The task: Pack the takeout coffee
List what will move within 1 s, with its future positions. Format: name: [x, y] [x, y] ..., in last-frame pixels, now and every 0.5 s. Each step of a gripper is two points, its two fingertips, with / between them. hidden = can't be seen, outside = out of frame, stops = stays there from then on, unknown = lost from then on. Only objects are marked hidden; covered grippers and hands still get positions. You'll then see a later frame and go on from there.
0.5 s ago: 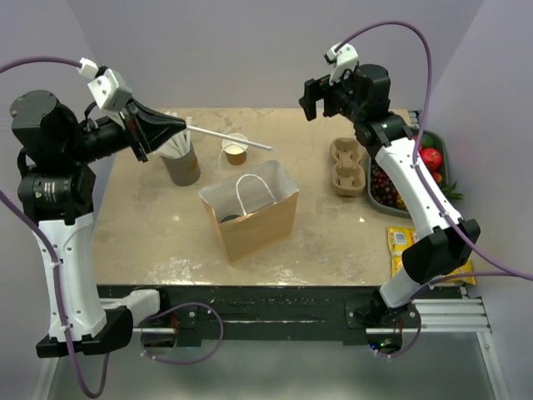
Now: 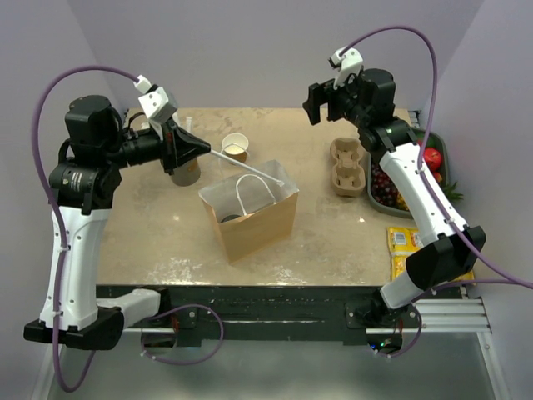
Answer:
white wrapped straw: [244, 166] [241, 173] [245, 207]
robot's left gripper: [210, 145]/[210, 145] [209, 147]/[209, 147] [231, 150]/[237, 162]

